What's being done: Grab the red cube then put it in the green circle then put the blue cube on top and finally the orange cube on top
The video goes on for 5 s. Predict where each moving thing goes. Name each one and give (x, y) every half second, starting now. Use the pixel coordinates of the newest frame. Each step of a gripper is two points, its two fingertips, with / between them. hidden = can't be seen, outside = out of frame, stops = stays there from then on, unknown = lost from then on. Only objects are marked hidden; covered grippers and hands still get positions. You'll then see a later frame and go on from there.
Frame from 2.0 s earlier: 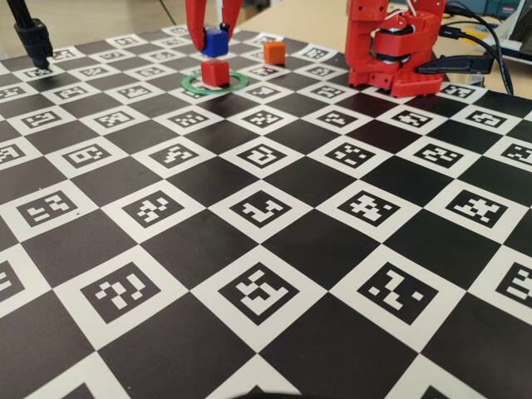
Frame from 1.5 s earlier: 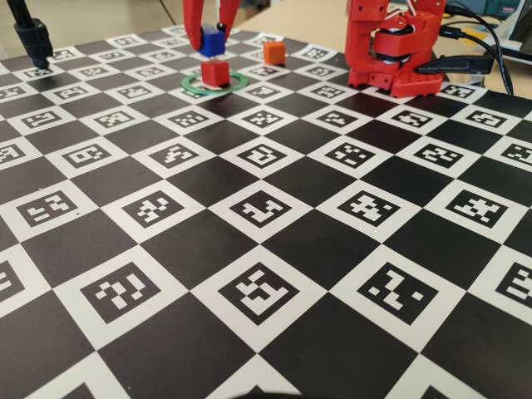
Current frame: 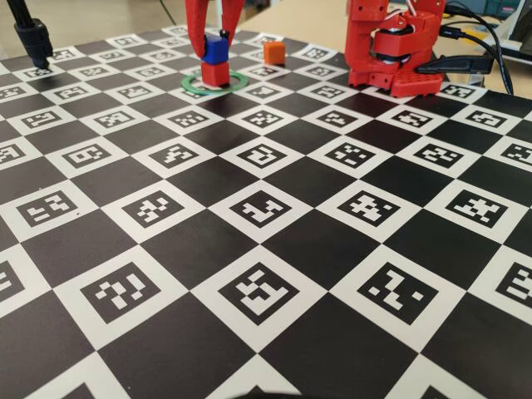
red robot gripper: (201, 56)/(226, 47) (201, 58)/(227, 49) (197, 61)/(228, 52) (191, 61)/(233, 53) (194, 47)/(240, 41) outside outside (222, 5)/(271, 6) (227, 5)/(275, 6) (235, 6)/(283, 7) (237, 12)/(283, 12)

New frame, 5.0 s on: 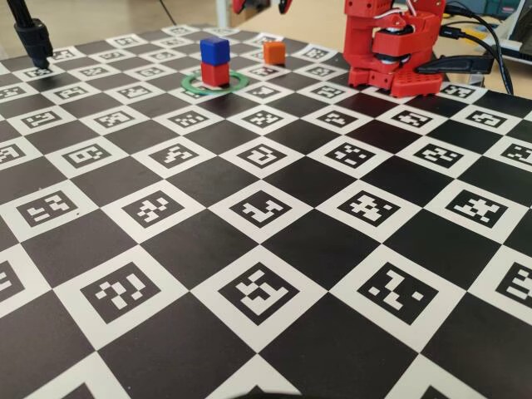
red robot gripper: (237, 12)/(283, 12) (244, 25)/(287, 25) (251, 45)/(292, 43) (250, 53)/(291, 50) (247, 57)/(289, 54) (245, 57)/(288, 55) (244, 57)/(290, 56) (242, 56)/(290, 57) (239, 54)/(288, 57) (243, 54)/(287, 57) (256, 56)/(288, 57)

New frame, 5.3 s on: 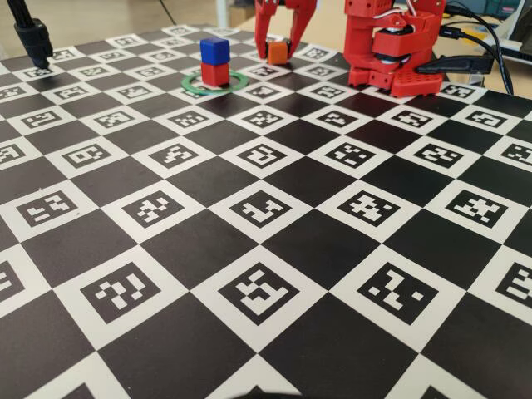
orange cube: (277, 53) (272, 41) (248, 6) hidden hidden hidden hidden hidden (211, 2) (210, 5) (215, 13)
red robot gripper: (263, 57)/(288, 57) (258, 47)/(283, 46) (233, 11)/(260, 11) outside outside outside outside outside (196, 10)/(223, 0) (195, 13)/(223, 3) (200, 21)/(227, 11)

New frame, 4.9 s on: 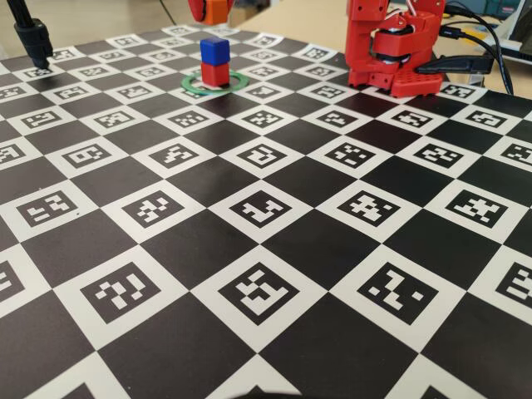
orange cube: (214, 12) (218, 17) (214, 19) (214, 23) (215, 27) stops
red robot gripper: (199, 20)/(226, 10) (203, 26)/(229, 17) (199, 27)/(225, 19) (200, 32)/(226, 23) (201, 36)/(227, 27) (197, 30)/(229, 23) (189, 17)/(231, 14) (182, 4)/(233, 4) (207, 15)/(244, 15) (240, 32)/(257, 30) (273, 49)/(269, 46)

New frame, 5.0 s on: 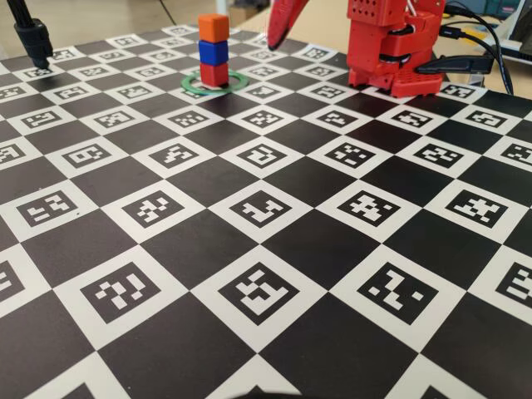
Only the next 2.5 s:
red robot gripper: (273, 49)/(269, 46) (293, 75)/(290, 74) (312, 92)/(308, 90) (321, 103)/(317, 101) (322, 106)/(318, 104) (324, 107)/(320, 105)

